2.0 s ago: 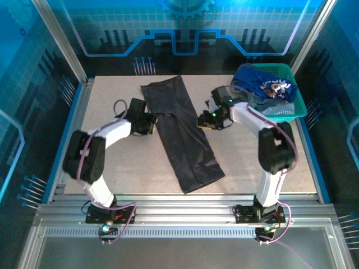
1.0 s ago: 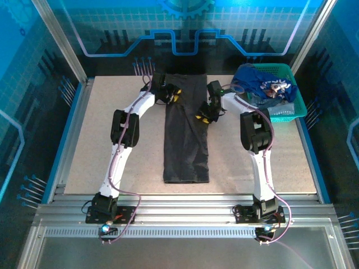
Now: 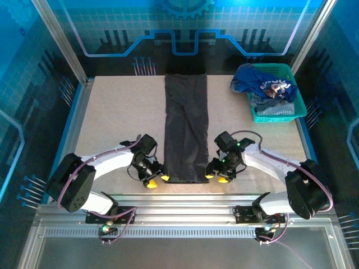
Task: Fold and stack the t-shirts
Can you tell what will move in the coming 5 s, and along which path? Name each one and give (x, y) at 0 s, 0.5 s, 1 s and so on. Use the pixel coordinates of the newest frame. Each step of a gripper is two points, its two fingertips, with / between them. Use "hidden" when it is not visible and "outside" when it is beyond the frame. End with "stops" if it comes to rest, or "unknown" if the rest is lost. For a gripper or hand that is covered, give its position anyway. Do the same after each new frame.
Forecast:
dark gray t-shirt: (186, 129) (186, 129) (186, 129) (186, 125) (185, 118) (185, 112) (185, 112) (185, 112) (186, 112) (183, 127) (180, 139)
robot's left gripper: (157, 185)/(166, 179) (166, 180)/(170, 177) (170, 180)/(170, 180) (171, 180)/(171, 180) (172, 140)/(172, 140) (171, 116)/(172, 116) (160, 129)/(168, 120) (161, 150)/(167, 142) (169, 142)/(169, 142) (166, 159)/(166, 159) (162, 166)/(162, 166)
robot's right gripper: (208, 176)/(218, 180) (203, 178)/(212, 182) (206, 177)/(206, 177) (208, 180)/(208, 180) (203, 141)/(204, 141) (200, 118)/(201, 118) (202, 118)/(212, 123) (202, 140)/(210, 146) (204, 143)/(204, 143) (206, 153)/(207, 153) (210, 165)/(210, 165)

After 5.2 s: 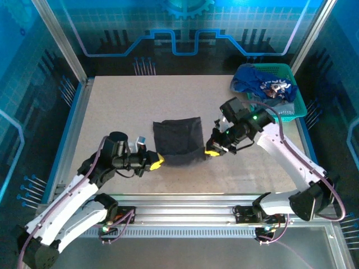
dark gray t-shirt: (179, 142) (178, 141) (178, 140) (177, 139) (177, 138) (176, 136) (166, 127) (153, 116) (143, 107) (149, 108) (132, 114)
robot's left gripper: (163, 161)/(163, 161) (158, 128)/(159, 127) (155, 114)/(158, 106) (168, 128)/(170, 125) (159, 126)/(164, 119) (173, 166)/(178, 152) (181, 158)/(183, 149) (161, 140)/(160, 135) (137, 120)/(136, 117) (153, 123)/(152, 122) (130, 123)/(130, 123)
robot's right gripper: (207, 153)/(207, 153) (196, 122)/(197, 123) (199, 112)/(208, 117) (190, 128)/(192, 129) (190, 126)/(195, 129) (194, 125)/(200, 130) (192, 127)/(196, 130) (195, 112)/(203, 118) (208, 115)/(216, 121) (210, 120)/(219, 127) (210, 122)/(219, 128)

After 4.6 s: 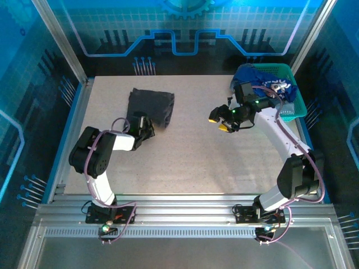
dark gray t-shirt: (150, 109) (128, 115) (119, 112) (119, 97) stops
robot's left gripper: (150, 123)/(150, 122) (125, 126)/(125, 126) (121, 121)/(121, 120) (121, 106)/(120, 105) (117, 110)/(113, 102) (122, 93)/(120, 88) (129, 104)/(127, 97) (123, 106)/(122, 100) (129, 113)/(128, 106) (122, 99)/(129, 82) (96, 120)/(112, 105)
robot's right gripper: (210, 120)/(219, 127) (210, 123)/(219, 129) (208, 124)/(216, 131) (207, 124)/(215, 130) (206, 124)/(215, 130) (205, 123)/(214, 129) (205, 123)/(214, 129) (205, 123)/(213, 130) (204, 123)/(213, 129) (203, 106)/(211, 111) (215, 102)/(233, 108)

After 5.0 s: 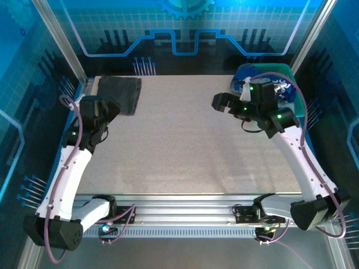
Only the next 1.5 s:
robot's left gripper: (96, 120)/(112, 104) (107, 140)/(126, 136) (109, 135)/(128, 132) (112, 125)/(130, 122)
robot's right gripper: (215, 102)/(232, 108) (238, 138)/(258, 138) (236, 132)/(255, 131) (234, 126)/(253, 125)

